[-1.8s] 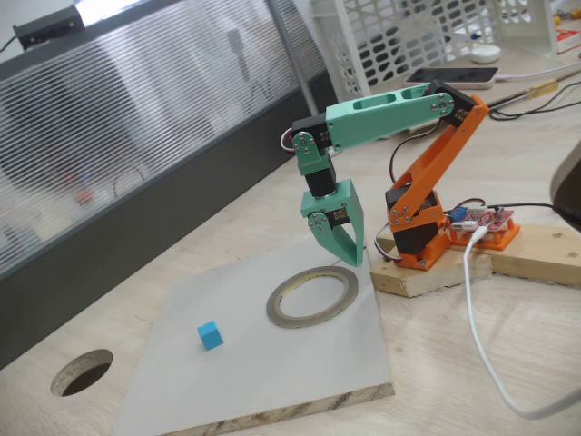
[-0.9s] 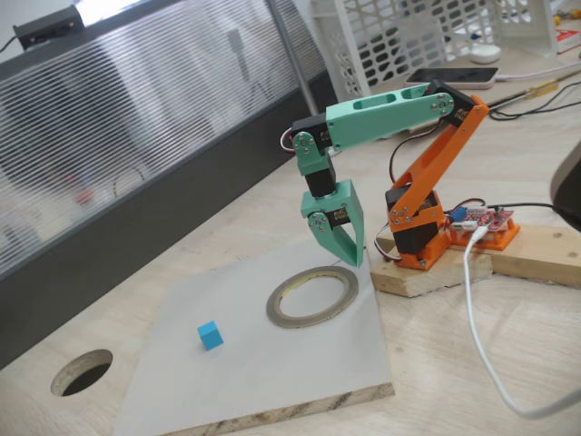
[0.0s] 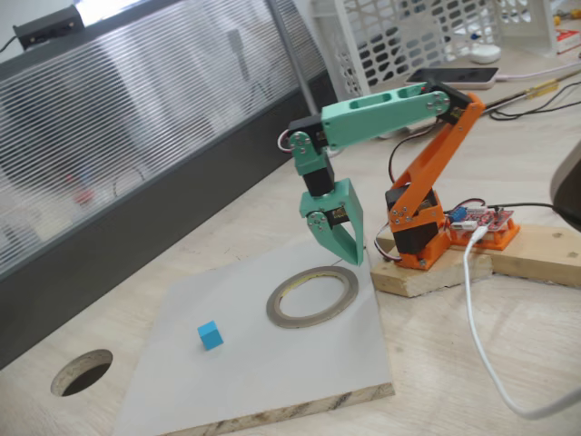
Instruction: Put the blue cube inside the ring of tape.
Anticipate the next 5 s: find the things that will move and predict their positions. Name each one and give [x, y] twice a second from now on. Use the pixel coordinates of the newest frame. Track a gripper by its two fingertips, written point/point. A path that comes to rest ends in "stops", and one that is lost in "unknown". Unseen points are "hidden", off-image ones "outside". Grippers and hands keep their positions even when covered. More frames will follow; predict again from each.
green robot gripper: [356, 264]/[360, 263] [301, 266]/[305, 264] [261, 274]/[265, 273] [239, 295]/[243, 294] [221, 313]/[225, 312] [221, 325]/[224, 325] [207, 326]/[210, 325] [196, 324]/[200, 323] [196, 323]/[200, 322] [197, 324]/[201, 323] [186, 325]/[201, 322]

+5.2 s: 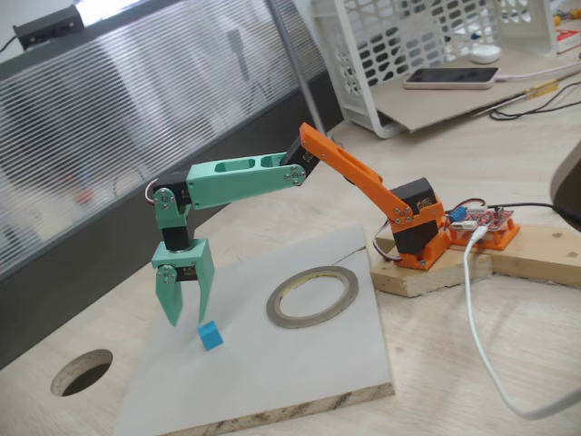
green robot gripper: [174, 326]/[201, 322] [163, 323]/[218, 320] [164, 325]/[219, 320] [164, 327]/[220, 321] [171, 337]/[226, 328] [174, 341]/[229, 332] [175, 341]/[229, 332] [199, 340]/[229, 332] [204, 342]/[230, 332] [209, 339]/[229, 332] [209, 339]/[229, 332]

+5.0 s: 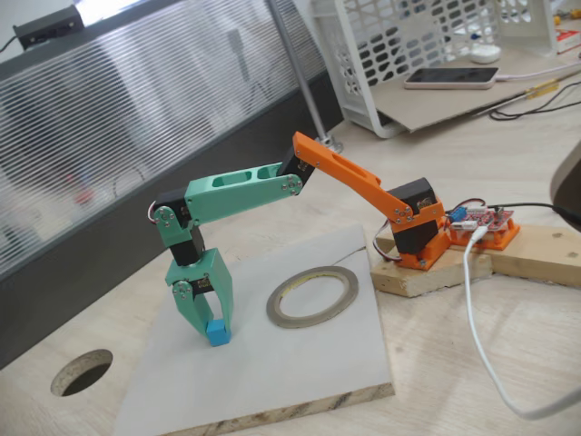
blue cube: [218, 332] [212, 324] [204, 305] [203, 292] [209, 274] [224, 256] [230, 239] [252, 229] [290, 259] [306, 282] [310, 291]
green robot gripper: [209, 339]/[229, 332] [203, 329]/[223, 323] [194, 310]/[214, 305] [193, 296]/[213, 291] [200, 278]/[219, 272] [215, 261]/[233, 254] [220, 244]/[240, 237] [243, 235]/[262, 227] [281, 266]/[299, 256] [297, 289]/[316, 280] [300, 298]/[320, 288]

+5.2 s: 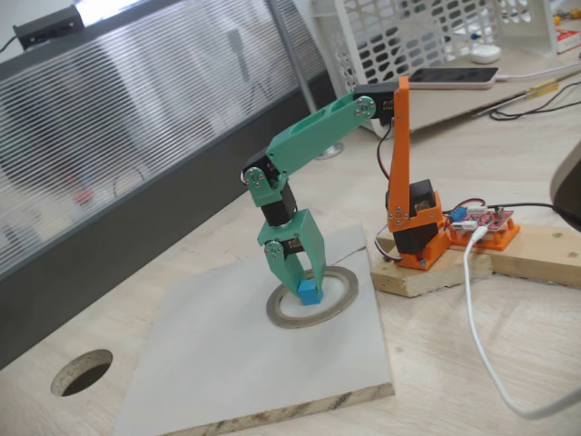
green robot gripper: [300, 298]/[320, 289] [300, 298]/[320, 289] [300, 298]/[320, 289] [292, 299]/[320, 289] [276, 300]/[318, 289] [271, 291]/[315, 280] [244, 254]/[288, 248] [251, 253]/[295, 247] [281, 257]/[326, 250] [313, 257]/[345, 252] [343, 253]/[348, 252]

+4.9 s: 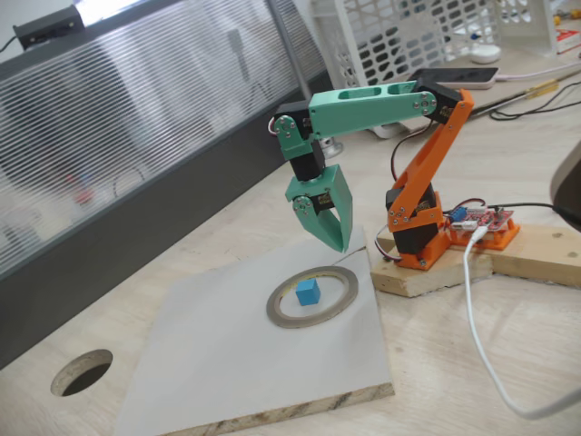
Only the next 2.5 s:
green robot gripper: [341, 253]/[346, 252] [351, 256]/[355, 254] [366, 258]/[369, 256] [373, 254]/[377, 253] stops

